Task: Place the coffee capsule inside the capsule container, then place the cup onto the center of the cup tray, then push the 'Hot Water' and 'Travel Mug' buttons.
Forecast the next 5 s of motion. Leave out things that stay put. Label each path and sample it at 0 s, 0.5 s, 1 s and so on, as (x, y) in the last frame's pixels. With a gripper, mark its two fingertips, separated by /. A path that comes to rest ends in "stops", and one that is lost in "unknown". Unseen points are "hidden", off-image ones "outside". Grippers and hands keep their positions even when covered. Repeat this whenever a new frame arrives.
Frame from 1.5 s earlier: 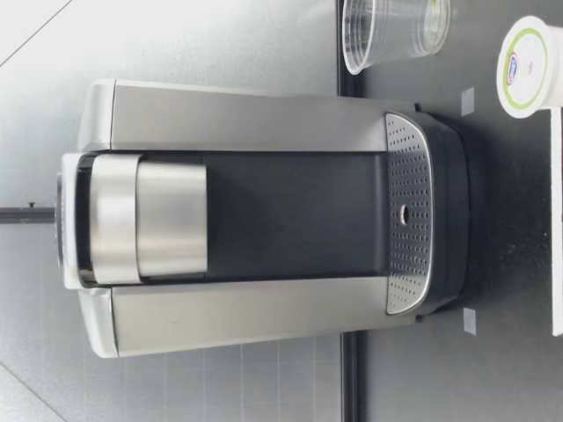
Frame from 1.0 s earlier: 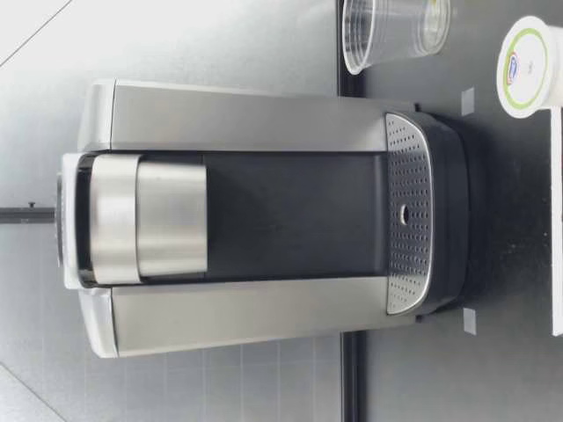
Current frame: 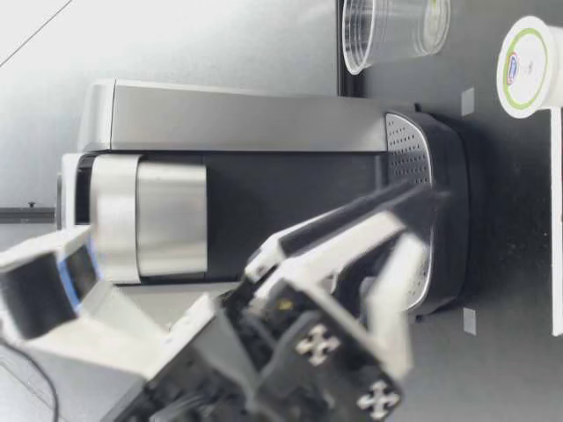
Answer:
white coffee capsule: (540, 67) (540, 67) (540, 67) (540, 67) (540, 69) (540, 71) (513, 87) (446, 125) (379, 163) (339, 186) (336, 184)
silver coffee machine lid: (99, 220) (99, 220) (99, 220) (99, 220) (99, 220) (99, 220) (99, 220) (99, 220) (99, 220) (95, 220) (77, 220)
left gripper: (442, 192)/(409, 182) (486, 163)/(447, 158) (530, 134)/(486, 133) (556, 95)/(494, 111) (557, 77)/(496, 95) (559, 59)/(498, 80) (527, 66)/(471, 85) (444, 112)/(400, 120) (362, 157)/(329, 156) (312, 184)/(287, 178) (310, 182)/(284, 176)
right gripper: outside outside outside (486, 15)/(502, 3) (496, 21)/(512, 8) (507, 27)/(521, 13) (458, 51)/(471, 38) (320, 101)/(330, 91) (183, 151)/(190, 144) (87, 186)/(92, 181) (40, 191)/(43, 185)

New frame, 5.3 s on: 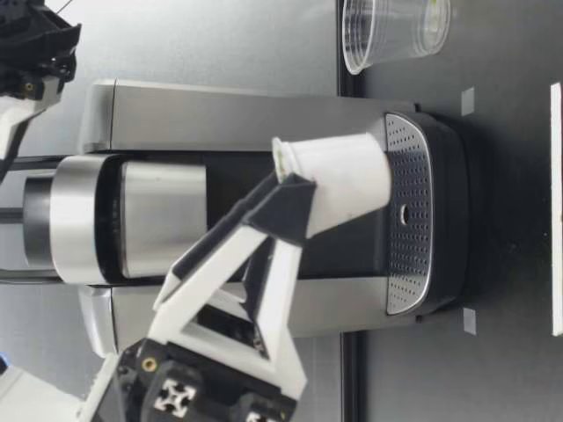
white coffee capsule: (333, 183) (327, 180) (276, 172) (121, 198) (29, 223) (24, 228) (63, 225) (81, 219) (83, 218) (95, 221) (95, 221)
silver coffee machine lid: (57, 220) (34, 220) (21, 220) stops
left gripper: (306, 180)/(280, 174) (301, 178)/(275, 172) (244, 171)/(221, 167) (94, 204)/(75, 197) (18, 231)/(0, 220) (29, 234)/(3, 220) (81, 228)/(21, 210) (110, 223)/(41, 206) (87, 231)/(31, 223) (48, 277)/(19, 286) outside
right gripper: (0, 186)/(0, 179) (0, 183)/(0, 176) (0, 177)/(0, 170) outside outside outside outside outside outside outside (0, 154)/(0, 148)

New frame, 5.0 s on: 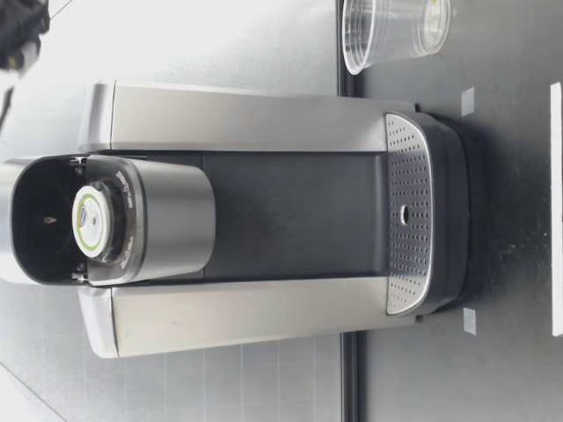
clear plastic cup: (394, 26) (394, 26) (394, 26) (394, 26) (394, 26) (394, 26) (394, 26) (394, 26) (393, 25) (392, 24) (378, 72)
silver coffee machine lid: (19, 220) (19, 220) (65, 220) (83, 220) (97, 220) stops
right gripper: (0, 154)/(0, 148) (4, 186)/(13, 180) (0, 183)/(0, 176) (24, 175)/(28, 169) (43, 169)/(51, 164) outside outside outside outside outside outside

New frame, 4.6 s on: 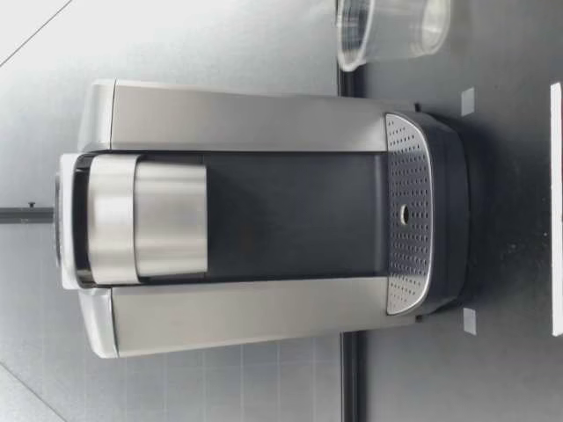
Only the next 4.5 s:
clear plastic cup: (391, 24) (375, 84) (359, 145) (342, 206) (348, 205) (355, 203) (361, 202) stops
right gripper: outside outside outside (317, 160)/(327, 152) (313, 161)/(328, 149) (310, 161)/(330, 146) (307, 162)/(331, 143) (254, 102)/(276, 90) outside outside

